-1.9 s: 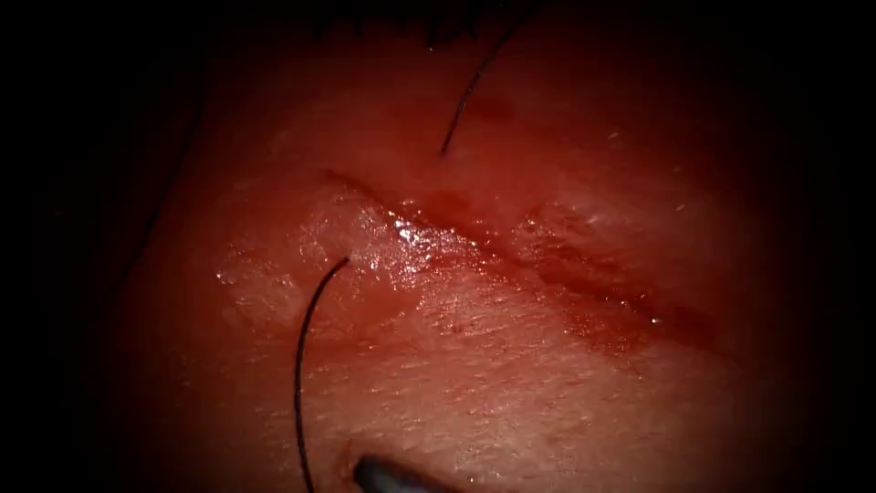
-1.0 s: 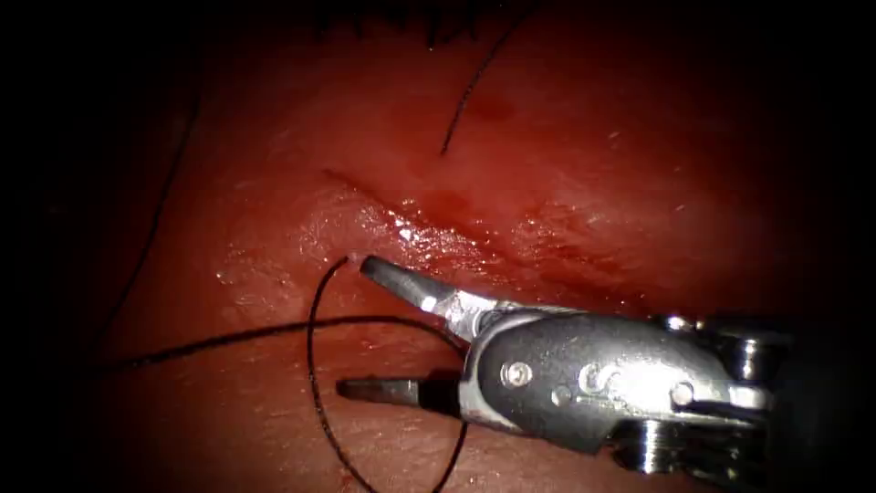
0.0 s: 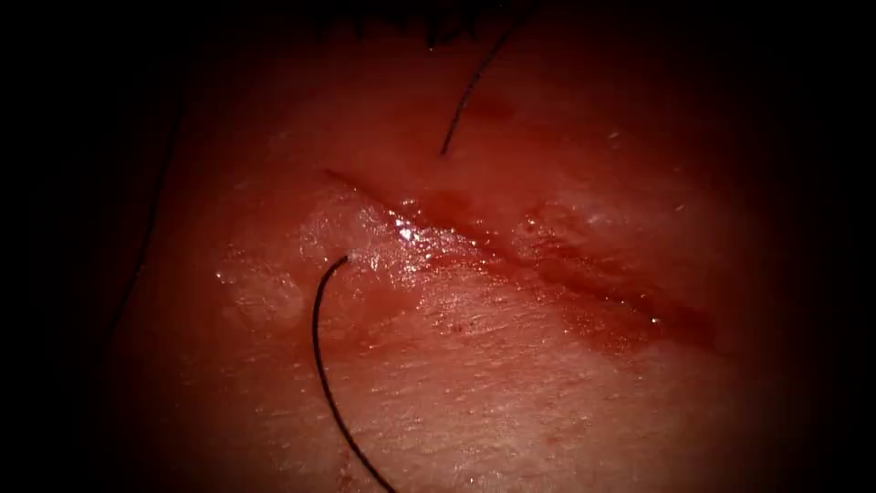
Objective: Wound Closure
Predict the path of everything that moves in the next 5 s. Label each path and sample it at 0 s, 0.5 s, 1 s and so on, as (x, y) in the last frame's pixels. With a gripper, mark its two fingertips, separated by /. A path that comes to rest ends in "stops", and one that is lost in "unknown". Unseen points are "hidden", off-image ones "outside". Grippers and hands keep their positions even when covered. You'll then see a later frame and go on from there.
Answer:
black suture thread: (318, 299) (318, 299) (318, 299) (323, 300) (342, 313) (361, 304) (349, 304) (339, 304) (324, 304) (324, 304) (336, 304)
right gripper: outside (548, 234)/(527, 382) (374, 228)/(357, 335) (352, 233)/(341, 323) (353, 274)/(350, 298) (361, 325)/(358, 337) outside outside (348, 331)/(336, 458) (336, 231)/(330, 327) (322, 305)/(318, 364)

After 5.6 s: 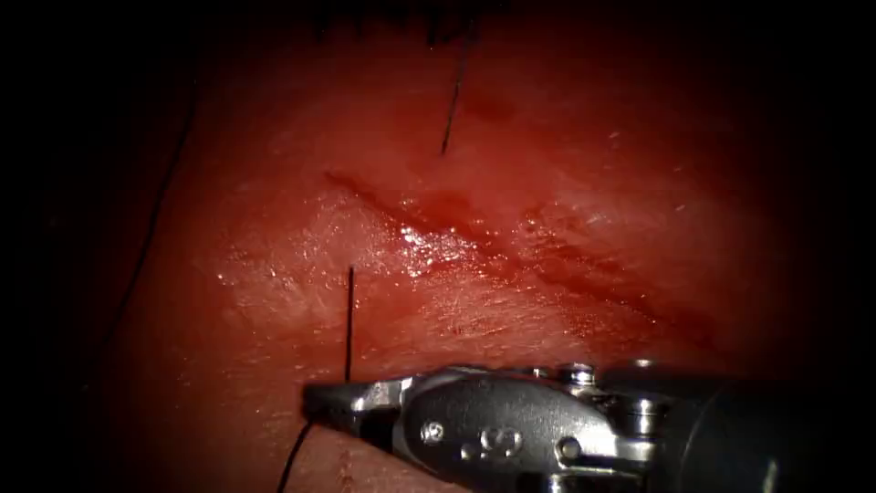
black suture thread: (350, 304) (342, 304) (339, 304) (323, 304) (309, 304) (306, 304) (310, 323) (336, 337) (352, 313) (340, 308) (321, 307)
right gripper: (304, 394)/(302, 409) (285, 491)/(283, 491) outside outside (338, 251)/(334, 375) (310, 231)/(304, 328) (321, 301)/(319, 314) (316, 365)/(315, 380) (299, 431)/(298, 448) (273, 464)/(277, 486) (297, 373)/(306, 453)

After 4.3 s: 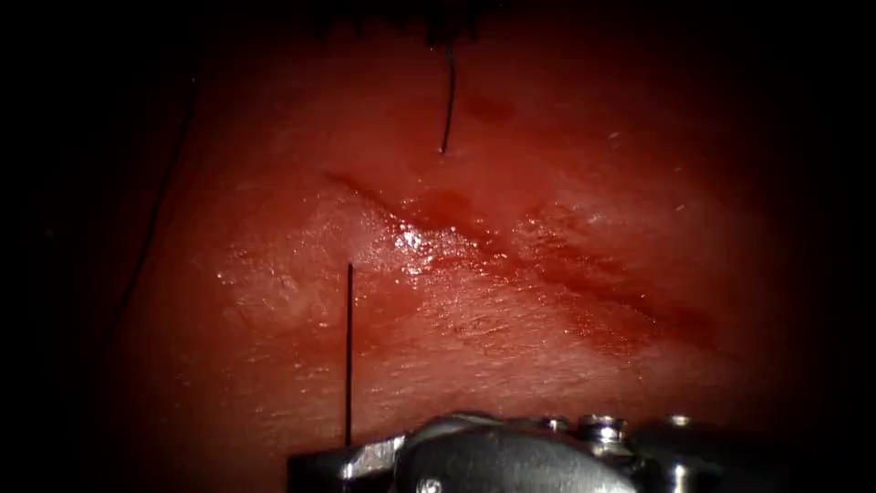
black suture thread: (349, 310) (327, 307) (313, 307) (310, 309) (325, 316) (337, 312) (343, 309) (340, 307) (311, 308) (238, 312) (293, 304)
right gripper: (289, 464)/(289, 482) (249, 463)/(260, 491) (344, 269)/(349, 392) (339, 228)/(337, 308) (332, 311)/(331, 325) (304, 387)/(303, 403) (287, 433)/(286, 449) outside outside (348, 274)/(346, 382) (479, 326)/(490, 483)

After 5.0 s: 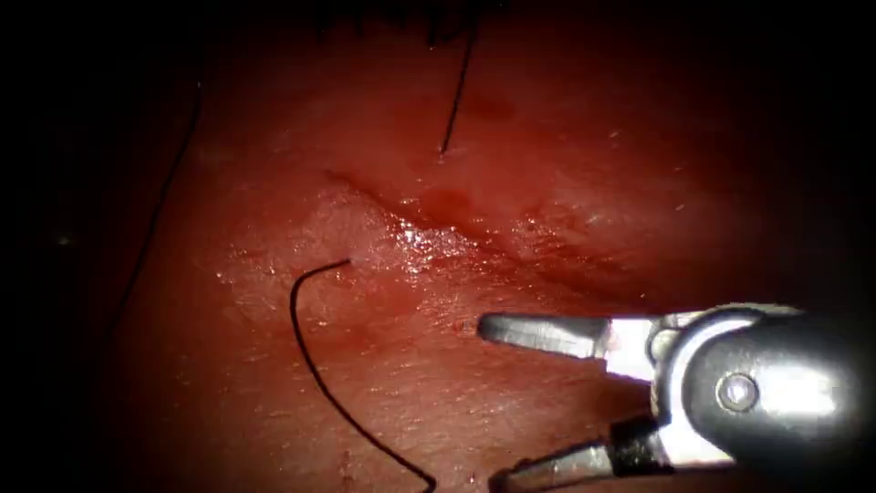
black suture thread: (293, 304) (292, 304) (291, 304) (298, 309) (298, 322) (293, 327) (289, 326) (286, 326) (282, 326) (264, 315) (256, 304)
right gripper: (479, 326)/(490, 483) (621, 264)/(637, 435) (405, 213)/(405, 335) (319, 244)/(315, 292) (306, 299)/(305, 313) (376, 252)/(374, 314) (451, 178)/(446, 274) (440, 147)/(436, 209) (430, 116)/(425, 144) (418, 85)/(413, 93) (413, 68)/(409, 77)

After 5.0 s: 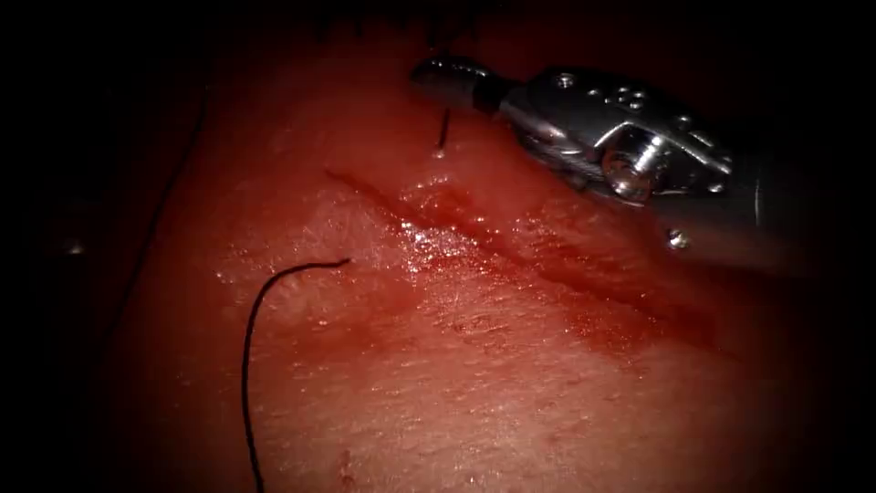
right gripper: (413, 68)/(409, 77) (457, 22)/(396, 86) (440, 70)/(403, 113) (422, 119)/(410, 140) (398, 160)/(391, 178) (373, 198)/(365, 219) (348, 237)/(339, 260) (404, 203)/(390, 244) (409, 198)/(394, 243) (398, 205)/(383, 249) (392, 214)/(377, 259)
left gripper: outside (118, 220)/(115, 260) outside outside outside outside (105, 167)/(103, 403) (146, 230)/(132, 414) (147, 300)/(120, 475) (167, 389)/(141, 491) (175, 451)/(174, 465)

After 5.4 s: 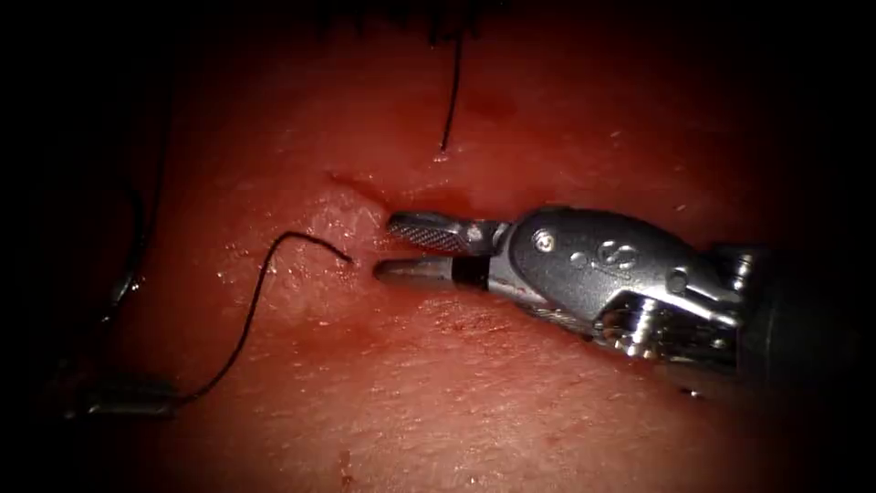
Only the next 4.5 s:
black suture thread: (255, 301) (307, 286) (332, 279) (336, 281) (341, 294) (344, 301) (348, 299) (352, 287) (360, 243) (366, 208)
right gripper: (389, 223)/(374, 270) (357, 208)/(350, 313) (329, 205)/(333, 332) (308, 262)/(312, 325) (341, 288)/(342, 308) (393, 276)/(394, 296) (413, 270)/(414, 292) (430, 259)/(430, 294) (467, 217)/(460, 318) (530, 188)/(524, 249)
left gripper: (177, 392)/(175, 408) (251, 325)/(250, 345) (286, 298)/(286, 318) (297, 297)/(297, 318) (265, 251)/(283, 375) (194, 256)/(209, 440) (193, 292)/(199, 395) (202, 307)/(201, 324) (178, 232)/(178, 252) (171, 156)/(171, 178)

